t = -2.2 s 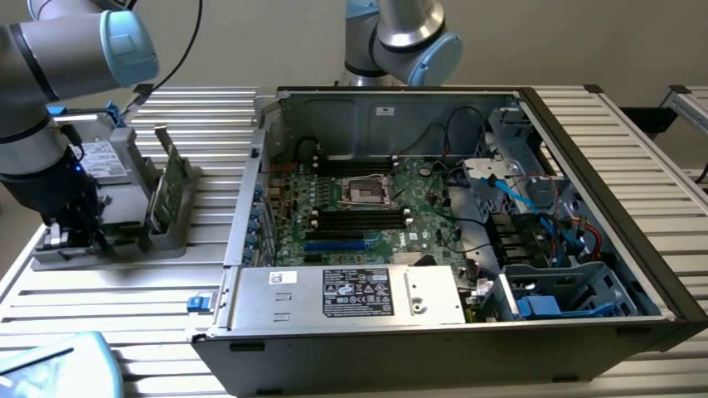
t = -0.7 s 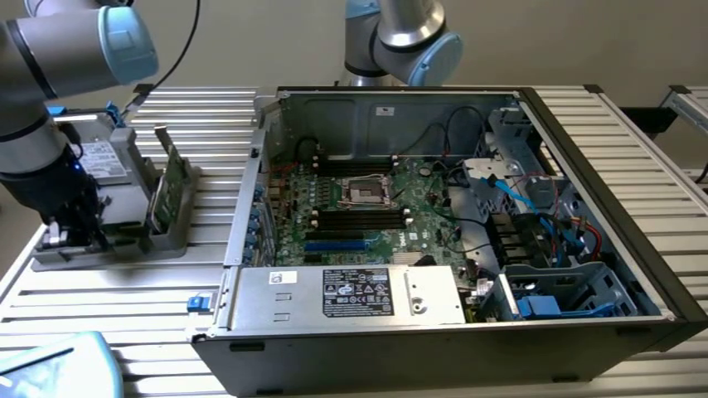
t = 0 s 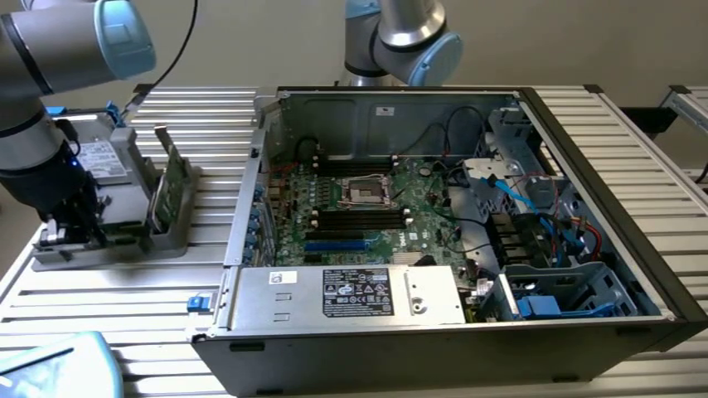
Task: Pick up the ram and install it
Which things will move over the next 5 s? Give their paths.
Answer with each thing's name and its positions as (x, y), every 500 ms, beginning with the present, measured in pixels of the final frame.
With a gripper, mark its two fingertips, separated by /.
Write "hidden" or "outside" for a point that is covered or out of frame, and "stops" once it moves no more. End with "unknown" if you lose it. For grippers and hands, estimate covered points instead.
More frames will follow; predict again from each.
green RAM stick: (88, 243) (87, 241) (85, 238) (83, 235) (77, 231) (70, 223) (62, 213) (56, 205) (52, 198) (50, 190) (49, 181)
gripper: (96, 242)/(96, 244) (95, 239)/(94, 241) (94, 237)/(93, 239) (91, 233)/(91, 235) (87, 227)/(86, 230) (81, 220)/(80, 223) (75, 212)/(75, 214) (70, 203)/(69, 206) (68, 195)/(67, 198) (68, 187)/(68, 189) (68, 179)/(68, 182)

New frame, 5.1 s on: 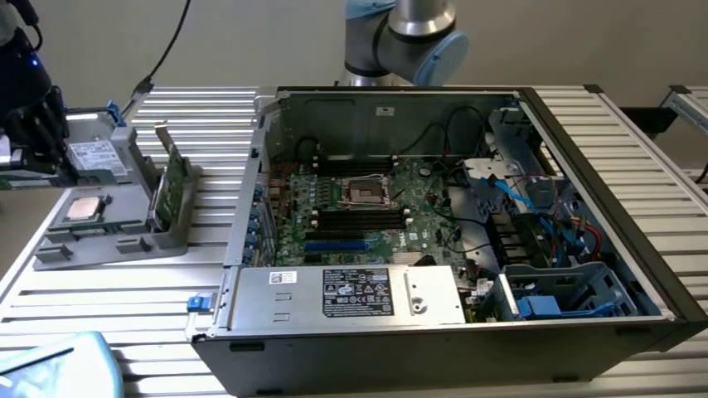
green RAM stick: (49, 179) (49, 172) (49, 163) (50, 150) (58, 139) (80, 135) (99, 133) (117, 132) (134, 131) (152, 129) (174, 130)
gripper: (68, 177)/(68, 180) (70, 170)/(69, 173) (69, 160)/(69, 162) (73, 146)/(72, 149) (85, 134)/(84, 137) (104, 132)/(104, 135) (122, 134)/(121, 136) (139, 133)/(139, 136) (157, 129)/(156, 132) (177, 128)/(177, 131) (199, 129)/(199, 132)

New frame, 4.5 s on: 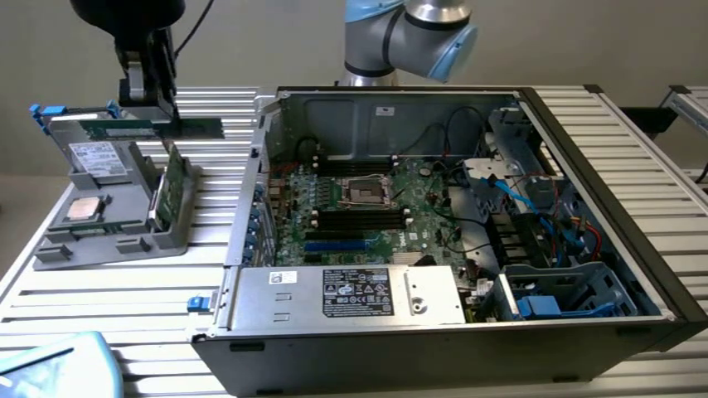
green RAM stick: (152, 129) (174, 130) (196, 131) (215, 132) (239, 132) (264, 132) (287, 133) (310, 134) (331, 136) (350, 139) (361, 143)
gripper: (177, 128)/(177, 131) (199, 129)/(199, 132) (221, 130)/(221, 133) (243, 130)/(243, 133) (265, 130)/(265, 133) (286, 131)/(287, 133) (309, 131)/(309, 134) (330, 132)/(331, 135) (352, 135)/(353, 138) (367, 138)/(368, 140) (378, 142)/(379, 145)

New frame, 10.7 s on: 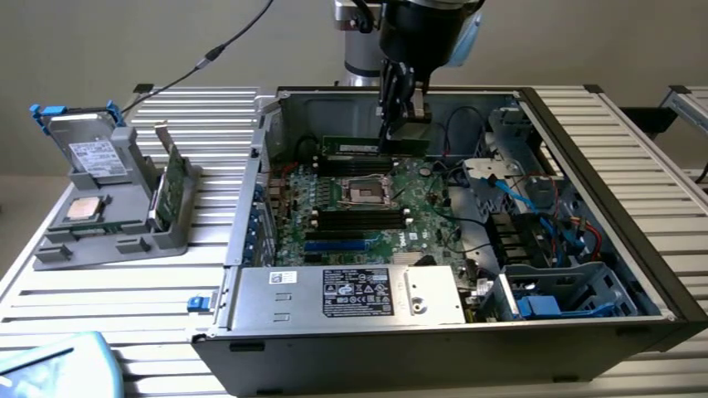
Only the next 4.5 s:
green RAM stick: (375, 146) (375, 146) (375, 146) (375, 148) (374, 152) (372, 157) (370, 162) (368, 167) (367, 174) (366, 179)
gripper: (386, 146)/(387, 148) (386, 147)/(387, 149) (387, 147)/(387, 149) (386, 148)/(387, 150) (381, 149)/(381, 151) (379, 154)/(380, 156) (378, 159)/(379, 161) (378, 166)/(379, 168) (378, 174)/(379, 176) (378, 179)/(378, 181)

